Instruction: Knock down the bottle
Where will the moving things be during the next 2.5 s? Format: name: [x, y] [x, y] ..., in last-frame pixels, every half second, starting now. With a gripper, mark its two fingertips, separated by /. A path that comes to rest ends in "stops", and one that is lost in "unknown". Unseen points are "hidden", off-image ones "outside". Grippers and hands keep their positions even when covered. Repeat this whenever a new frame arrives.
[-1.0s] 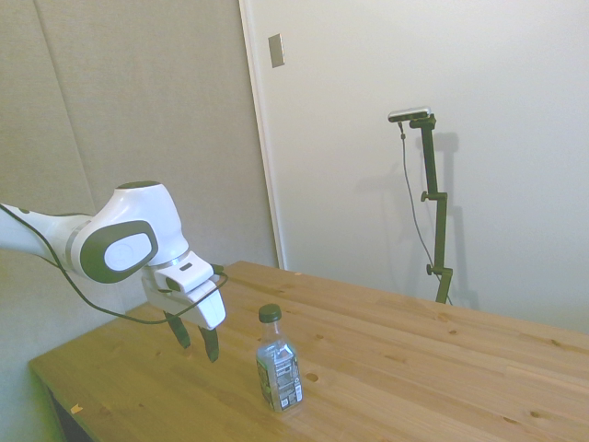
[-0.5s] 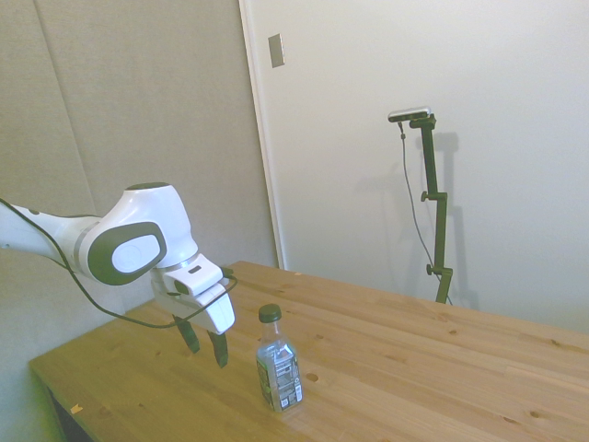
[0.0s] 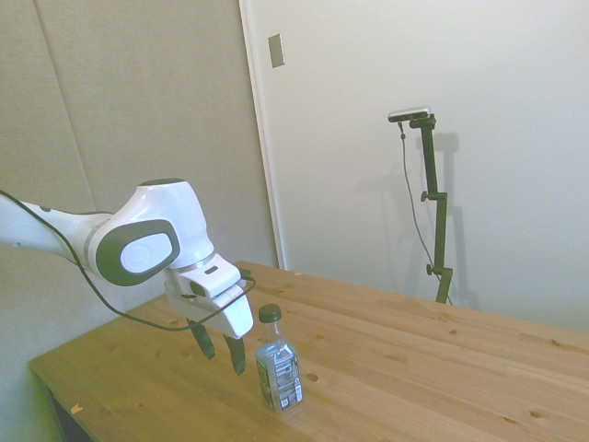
clear bottle with green cap: [278, 366] [278, 366] [278, 366] [290, 364] [306, 362] [318, 361]
gripper: [240, 366]/[214, 353] [241, 348]/[220, 335] [242, 342]/[232, 334] [244, 339]/[243, 338] [282, 323]/[282, 323] [322, 307]/[322, 307]

